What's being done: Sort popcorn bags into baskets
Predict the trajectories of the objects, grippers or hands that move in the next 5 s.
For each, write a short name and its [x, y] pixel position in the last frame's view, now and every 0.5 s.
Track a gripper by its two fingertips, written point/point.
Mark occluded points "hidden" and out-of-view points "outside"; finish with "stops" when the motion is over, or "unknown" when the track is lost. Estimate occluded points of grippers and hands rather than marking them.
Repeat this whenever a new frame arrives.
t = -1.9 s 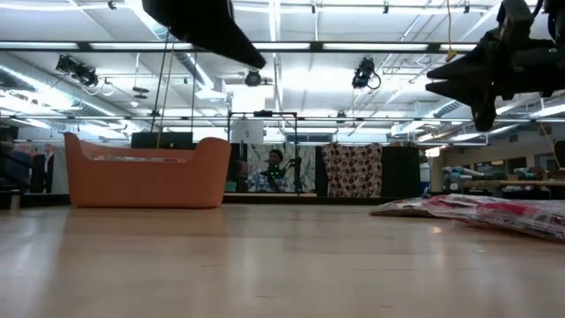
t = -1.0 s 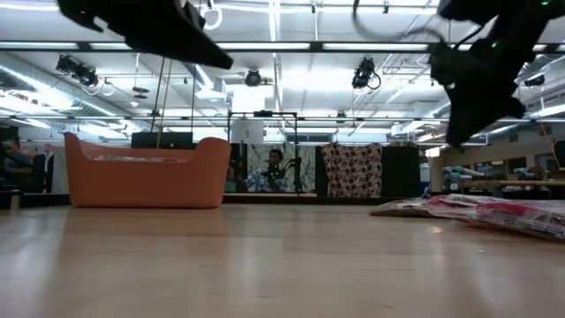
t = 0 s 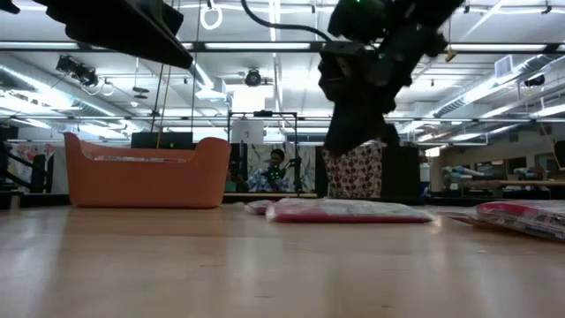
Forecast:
red wrapped popcorn bag: [348, 211] [344, 212] [344, 212] [331, 211] [318, 210] [311, 209] [311, 209] [311, 209] [314, 206] [294, 186] [237, 146]
red wrapped popcorn bag: [528, 216] [528, 216] [525, 216] [427, 215] [329, 214] [270, 214] [270, 214] [268, 214] [251, 214] [245, 216] [245, 216]
red wrapped popcorn bag: [549, 219] [549, 219] [546, 220] [452, 223] [358, 226] [302, 228] [302, 228] [309, 230] [357, 239] [372, 242] [368, 247]
robot's left gripper: [191, 61]/[186, 59] [185, 75]/[180, 73] [184, 75]/[179, 73] [190, 69]/[185, 68] [235, 137]/[233, 137] [265, 171]/[267, 168] [297, 190]/[301, 182] [293, 211]/[296, 201] [309, 205]/[310, 200] [300, 174]/[300, 174] [235, 91]/[235, 91]
robot's right gripper: [328, 147]/[333, 154] [539, 153]/[537, 156] outside [397, 165]/[398, 171] [446, 175]/[443, 174] [448, 177]/[445, 175] [387, 181]/[385, 178] [382, 208]/[381, 206] [378, 207]/[376, 205] [375, 188]/[374, 186] [395, 119]/[394, 116]

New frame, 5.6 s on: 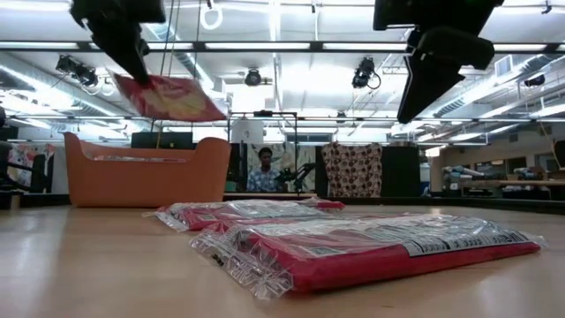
red wrapped popcorn bag: [169, 98] [163, 128] [157, 154] [155, 158] stops
red wrapped popcorn bag: [291, 206] [291, 206] [291, 206] [291, 206] [291, 206] [291, 206] [275, 180] [240, 69] [198, 107] [155, 146] [147, 154]
robot's left gripper: [149, 84]/[149, 84] [146, 123]/[146, 124] [152, 127]/[148, 133] [205, 118]/[199, 122] [267, 161]/[267, 171] [270, 201]/[270, 214] [259, 178]/[258, 179] [224, 43]/[224, 43] [162, 93]/[162, 93] [173, 90]/[171, 88] [198, 103]/[191, 98]
robot's right gripper: [402, 122]/[402, 120] [394, 119]/[394, 117] [391, 118]/[390, 116] [393, 127]/[392, 125] [393, 127]/[393, 127] [388, 125]/[389, 125] [384, 123]/[384, 123] [378, 121]/[378, 121] [374, 119]/[374, 119] stops

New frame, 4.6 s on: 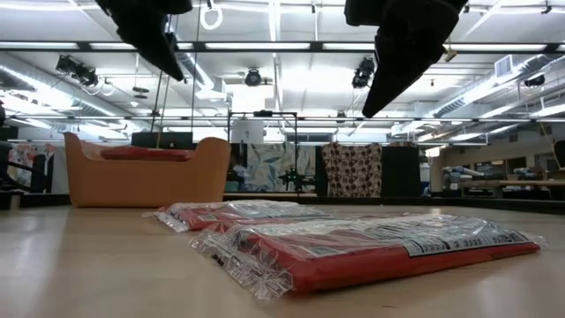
red wrapped popcorn bag: [245, 216] [245, 216] [245, 216] [245, 216] [245, 216] [246, 214] [240, 211] [198, 209] [197, 209] [196, 209] [196, 201]
robot's left gripper: [181, 79]/[178, 74] [193, 130]/[184, 128] [177, 183]/[149, 201] [194, 175]/[174, 194] [266, 154]/[262, 164] [252, 218]/[245, 238] [231, 231]/[230, 232] [177, 176]/[176, 177] [248, 186]/[243, 198] [248, 214]/[241, 228] [230, 211]/[230, 211]
robot's right gripper: [367, 115]/[368, 116] [370, 115]/[371, 116] [370, 115]/[371, 116] [371, 114]/[371, 115] [371, 114]/[371, 115] [371, 114]/[371, 115] [371, 114]/[372, 115] [374, 112]/[374, 114] [373, 112]/[373, 113] [372, 111]/[372, 113] [377, 108]/[376, 110]

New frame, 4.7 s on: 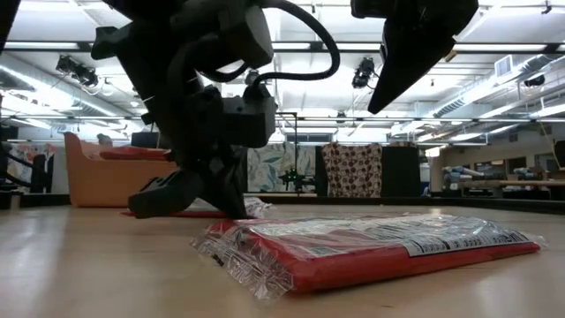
red wrapped popcorn bag: [196, 208] [197, 197] [197, 185] [199, 186] [202, 196] [204, 206] [211, 210] [214, 210] [219, 206] [222, 186] [226, 167]
red wrapped popcorn bag: [362, 253] [362, 253] [362, 253] [367, 253] [375, 253] [383, 253] stops
robot's left gripper: [237, 221]/[236, 223] [230, 173]/[230, 173] [234, 151]/[234, 151] [242, 147]/[242, 147] [188, 169]/[182, 174] [171, 212]/[165, 218] [204, 211]/[199, 218] [201, 213]/[196, 219] [216, 209]/[212, 214] [208, 203]/[204, 208] [203, 157]/[194, 164]
robot's right gripper: [373, 110]/[373, 112] [375, 107]/[375, 109] [320, 104]/[320, 105] [280, 150]/[287, 143] [267, 205]/[273, 186] [282, 202]/[280, 177] [285, 215]/[275, 190] [313, 220]/[299, 197] [286, 220]/[274, 201] [268, 200]/[268, 200] [261, 171]/[261, 171]

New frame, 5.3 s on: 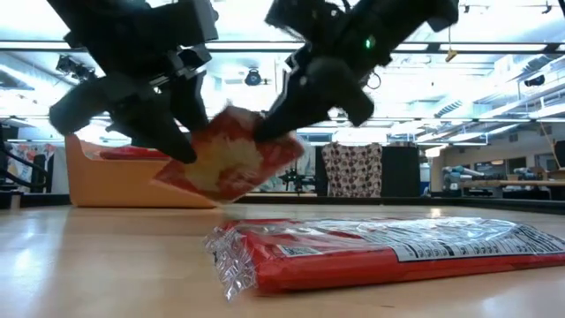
red wrapped popcorn bag: [228, 155] [223, 147] [207, 137] [173, 121] [152, 122] [150, 143] stops
red wrapped popcorn bag: [387, 254] [387, 254] [387, 254] [387, 254] [387, 254] [387, 254] [387, 254] [346, 238] [283, 214] [282, 213] [291, 212]
robot's left gripper: [212, 145]/[196, 164] [211, 148]/[204, 158] [188, 141]/[186, 144] [159, 78]/[159, 80] [139, 126]/[138, 129] [154, 123]/[152, 134] [190, 119]/[186, 120] [193, 83]/[180, 75] [197, 125]/[182, 125] [226, 173]/[219, 184] [242, 207]/[238, 216]
robot's right gripper: [259, 135]/[259, 135] [253, 106]/[254, 106] [277, 64]/[280, 65] [312, 45]/[315, 50] [313, 55]/[315, 59] [319, 58]/[319, 62] [394, 129]/[371, 141] [387, 235]/[366, 228] [283, 187]/[285, 184] [357, 177]/[349, 164] [379, 211]/[365, 190]

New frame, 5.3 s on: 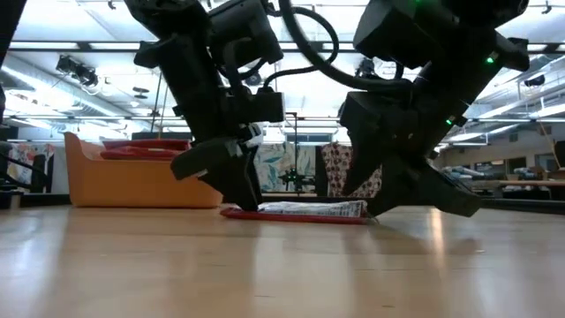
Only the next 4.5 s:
red wrapped popcorn bag: [297, 212] [292, 209] [287, 194] [263, 163] [249, 132] [220, 90] [189, 64] [167, 115] [157, 138] [154, 140]
robot's left gripper: [258, 210]/[253, 219] [254, 213]/[248, 223] [252, 149]/[243, 153] [250, 141]/[232, 155] [240, 145]/[231, 154] [218, 142]/[216, 144] [180, 73]/[180, 74] [161, 120]/[161, 122] [150, 136]/[148, 143] [165, 107]/[165, 108]
robot's right gripper: [360, 217]/[345, 195] [351, 209]/[343, 197] [340, 192]/[340, 191] [308, 146]/[308, 146] [283, 100]/[283, 101] [306, 77]/[307, 84] [331, 39]/[332, 48] [344, 75]/[344, 80] [350, 83]/[349, 88] [361, 92]/[359, 93]

